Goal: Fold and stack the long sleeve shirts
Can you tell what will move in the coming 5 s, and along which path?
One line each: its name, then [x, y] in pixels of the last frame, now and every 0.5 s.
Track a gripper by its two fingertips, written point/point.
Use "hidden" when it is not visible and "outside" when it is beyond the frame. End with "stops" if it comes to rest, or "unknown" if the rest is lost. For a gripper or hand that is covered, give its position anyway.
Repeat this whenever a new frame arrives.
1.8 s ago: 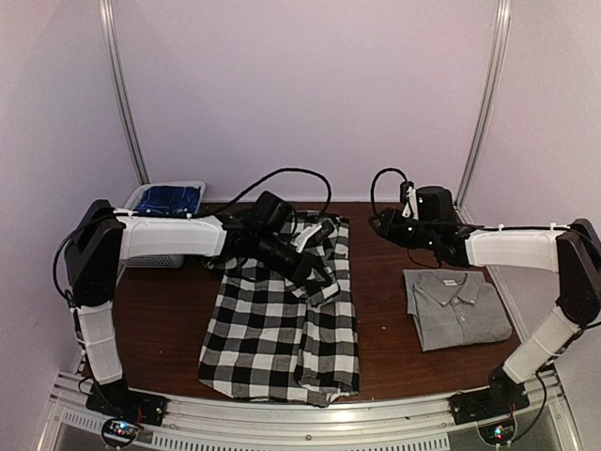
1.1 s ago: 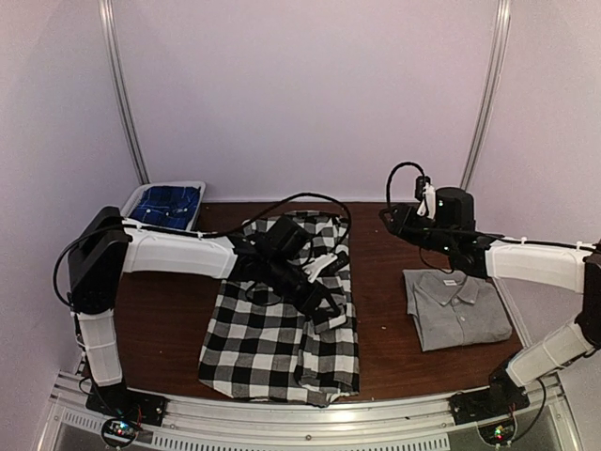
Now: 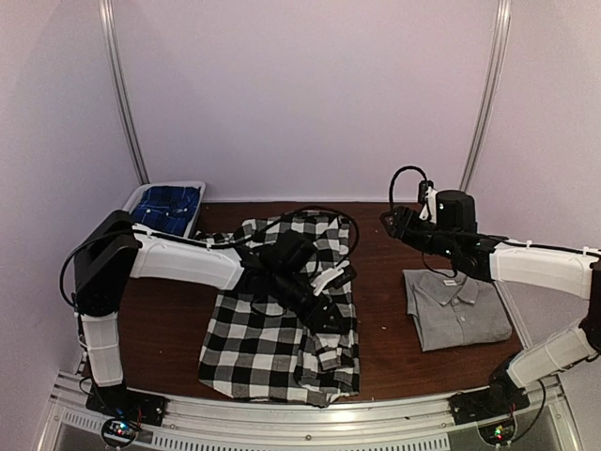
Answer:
black and white plaid shirt: [282, 311] [282, 311] [282, 311] [282, 311] [282, 310] [282, 309] [282, 309] [282, 309] [282, 309] [298, 301] [313, 294]
robot's left gripper: [339, 324]/[347, 332] [321, 280]/[333, 283] [312, 259]/[316, 259] [307, 262]/[309, 262] [305, 265]/[308, 264] [303, 248]/[305, 247] [297, 230]/[300, 229] [280, 230]/[283, 230] [264, 231]/[267, 230] [259, 231]/[262, 230] [248, 229]/[252, 228]
robot's right gripper: [380, 217]/[397, 226] [355, 241]/[369, 246] [321, 239]/[326, 241] [312, 242]/[315, 243] [323, 225]/[326, 227] [324, 216]/[331, 222] [339, 213]/[351, 220] [341, 260]/[355, 265] [344, 261]/[348, 262] [357, 257]/[357, 257] [365, 245]/[374, 247]

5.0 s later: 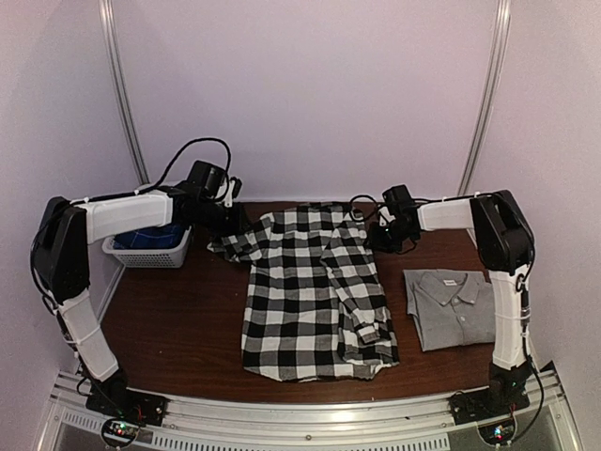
robot's left gripper: [248, 229]/[252, 228] [230, 248]/[244, 246] [224, 251]/[239, 246] [233, 253]/[238, 250] [242, 237]/[243, 237] [268, 220]/[268, 220] [296, 220]/[297, 220] [305, 232]/[309, 233] [289, 238]/[299, 238] [262, 240]/[273, 237] [257, 241]/[269, 238]
robot's right gripper: [365, 245]/[374, 247] [368, 227]/[388, 230] [371, 222]/[393, 226] [371, 220]/[392, 224] [360, 220]/[381, 223] [329, 218]/[349, 222] [332, 223]/[352, 225] [342, 217]/[363, 219] [332, 242]/[353, 238] [321, 293]/[340, 281] [318, 295]/[328, 287]

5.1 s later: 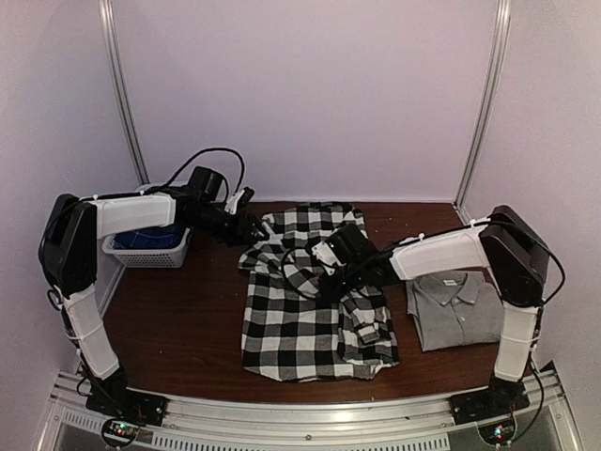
robot's right gripper: [320, 288]/[323, 285] [314, 276]/[314, 276] [333, 279]/[347, 279] [339, 287]/[357, 287] [335, 287]/[354, 287] [331, 286]/[346, 286] [333, 289]/[351, 289] [331, 288]/[340, 288] [327, 284]/[342, 284] [335, 290]/[354, 291] [335, 284]/[354, 287]

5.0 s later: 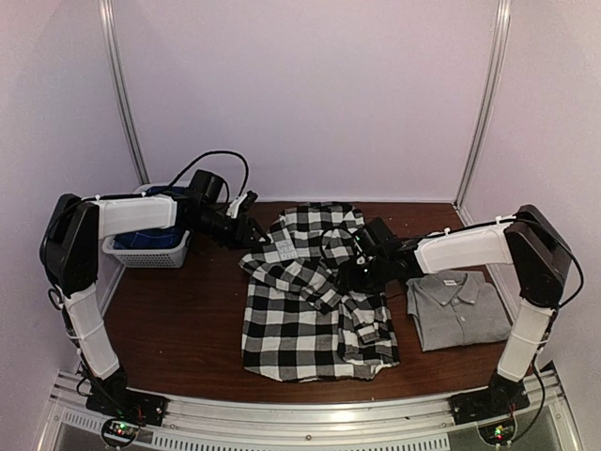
black and white plaid shirt: [316, 297] [316, 297] [316, 297] [316, 297] [316, 297] [317, 297] [319, 296] [324, 292] [325, 292] [325, 291] [333, 288]
robot's left gripper: [259, 245]/[269, 243] [259, 245]/[269, 243] [259, 245]/[269, 243] [259, 245]/[269, 243] [259, 245]/[270, 242] [268, 226]/[279, 223] [271, 225]/[283, 223] [254, 246]/[267, 243] [261, 300]/[275, 299] [259, 330]/[268, 330] [291, 316]/[291, 316]
robot's right gripper: [335, 284]/[354, 287] [331, 284]/[350, 287] [330, 286]/[348, 288] [329, 282]/[339, 283] [336, 274]/[337, 274] [353, 244]/[353, 244] [376, 227]/[376, 227] [373, 149]/[374, 149] [359, 138]/[359, 138] [355, 134]/[355, 134] [365, 134]/[366, 134]

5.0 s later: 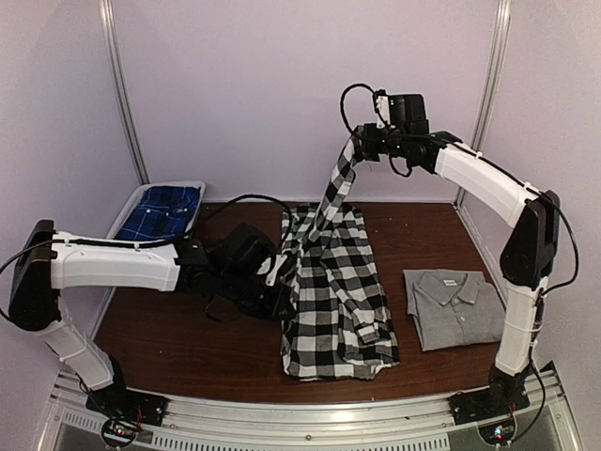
robot's left gripper: [294, 316]/[294, 316] [327, 324]/[327, 324] [332, 335]/[332, 335] [337, 336]/[337, 336] [335, 339]/[342, 341] [320, 325]/[329, 327] [305, 351]/[311, 353] [305, 362]/[312, 364] [308, 282]/[316, 281] [319, 259]/[325, 256] [323, 247]/[328, 243]
robot's right gripper: [367, 135]/[368, 135] [390, 139]/[390, 139] [396, 145]/[397, 146] [402, 144]/[403, 144] [404, 152]/[405, 152] [405, 152]/[405, 152] [407, 153]/[407, 153] [404, 159]/[405, 159] [392, 194]/[393, 194] [344, 245]/[345, 245] [329, 283]/[331, 283]

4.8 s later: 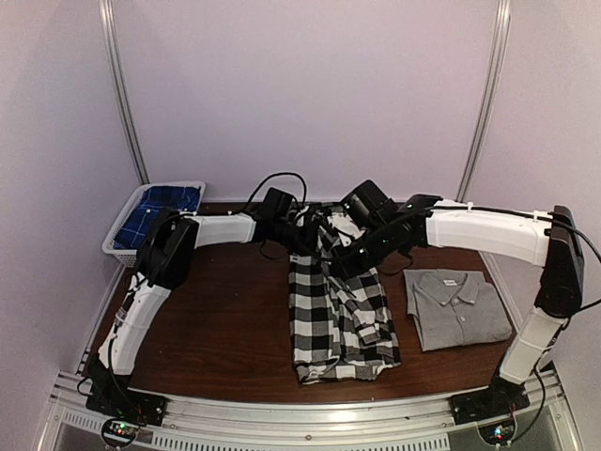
robot's left gripper: [326, 250]/[331, 247] [306, 253]/[311, 249] [299, 239]/[306, 234] [296, 239]/[305, 234] [306, 233]/[313, 229] [307, 240]/[314, 236] [316, 234]/[316, 234] [318, 225]/[318, 225] [311, 227]/[315, 224] [301, 227]/[307, 223] [315, 244]/[320, 241]
robot's right gripper: [331, 274]/[333, 273] [329, 285]/[330, 284] [324, 285]/[344, 281] [357, 247]/[372, 253] [353, 255]/[364, 261] [353, 253]/[359, 258] [356, 254]/[356, 254] [361, 255]/[361, 255] [364, 250]/[367, 252] [364, 231]/[372, 234] [323, 236]/[328, 237]

